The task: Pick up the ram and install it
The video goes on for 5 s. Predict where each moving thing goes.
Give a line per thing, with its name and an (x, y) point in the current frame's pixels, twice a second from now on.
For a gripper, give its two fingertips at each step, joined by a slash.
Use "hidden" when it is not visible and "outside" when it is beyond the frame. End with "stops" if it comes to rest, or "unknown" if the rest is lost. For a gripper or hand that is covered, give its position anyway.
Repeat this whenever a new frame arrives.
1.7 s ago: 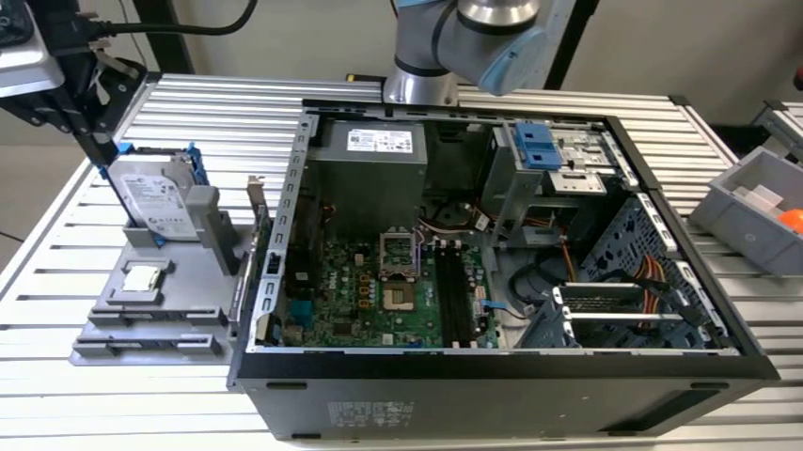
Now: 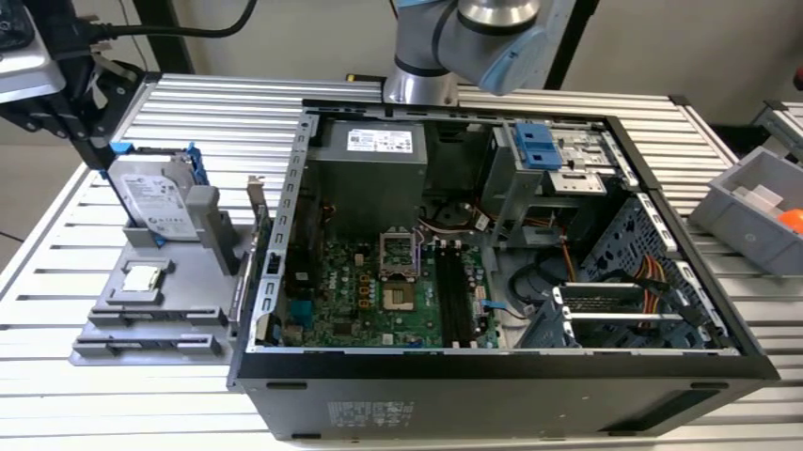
gripper: (103, 164)/(103, 164) (103, 164)/(103, 164) (102, 165)/(102, 165) (101, 167)/(101, 167) (99, 170)/(99, 170) (98, 172)/(98, 172) (96, 175)/(96, 175) (93, 179)/(93, 179) (91, 183)/(91, 183) (88, 188)/(88, 188) (85, 193)/(85, 193)

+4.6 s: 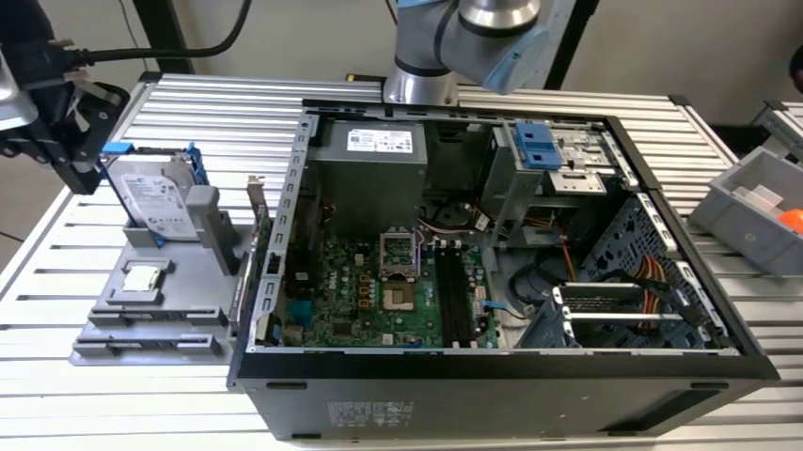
gripper: (87, 189)/(87, 189) (84, 194)/(84, 194) (80, 200)/(80, 200) (76, 206)/(76, 206) (72, 213)/(72, 213) (69, 219)/(69, 219) stops

